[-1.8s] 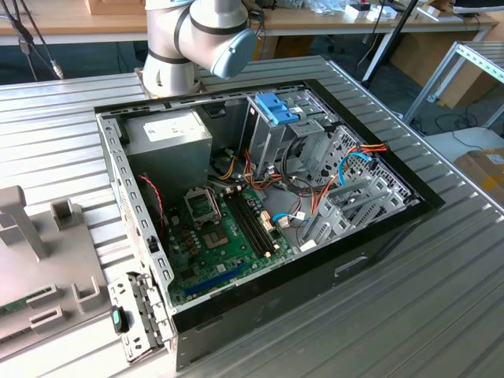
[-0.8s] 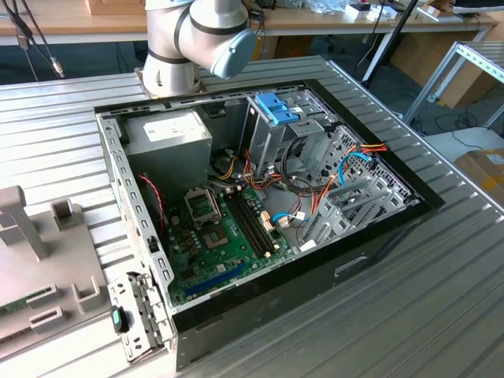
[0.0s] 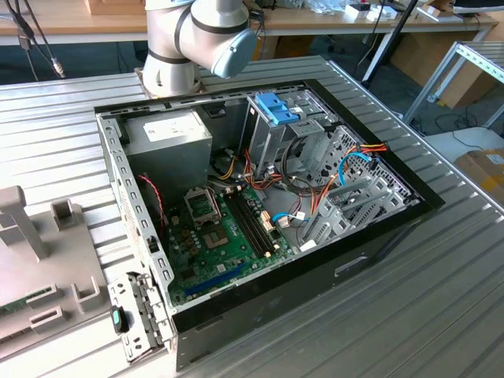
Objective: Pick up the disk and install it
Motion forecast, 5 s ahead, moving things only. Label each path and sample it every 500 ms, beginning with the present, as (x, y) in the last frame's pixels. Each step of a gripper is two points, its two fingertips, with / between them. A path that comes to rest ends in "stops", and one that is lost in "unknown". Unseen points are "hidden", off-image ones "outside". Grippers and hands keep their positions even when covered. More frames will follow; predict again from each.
hard disk in blue caddy: hidden hidden hidden hidden (20, 58) (61, 54) (90, 51) (112, 49) (136, 47) (148, 45) (150, 46)
gripper: outside outside outside outside outside (12, 3)/(17, 16) (65, 2)/(72, 14) (90, 1)/(97, 14) (113, 1)/(121, 13) (124, 1)/(132, 13) (125, 2)/(133, 14)

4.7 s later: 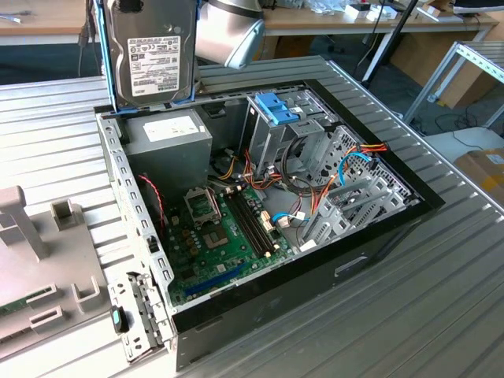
hard disk in blue caddy: (149, 45) (150, 47) (151, 48) (152, 49) (153, 51) (153, 51) (154, 53) (155, 54) (156, 56) (157, 58) (158, 60)
gripper: (124, 1)/(132, 13) (126, 3)/(134, 15) (126, 3)/(134, 15) (128, 6)/(136, 18) (128, 6)/(136, 18) (128, 6)/(136, 18) (128, 7)/(137, 19) (130, 9)/(138, 21) (131, 10)/(139, 23) stops

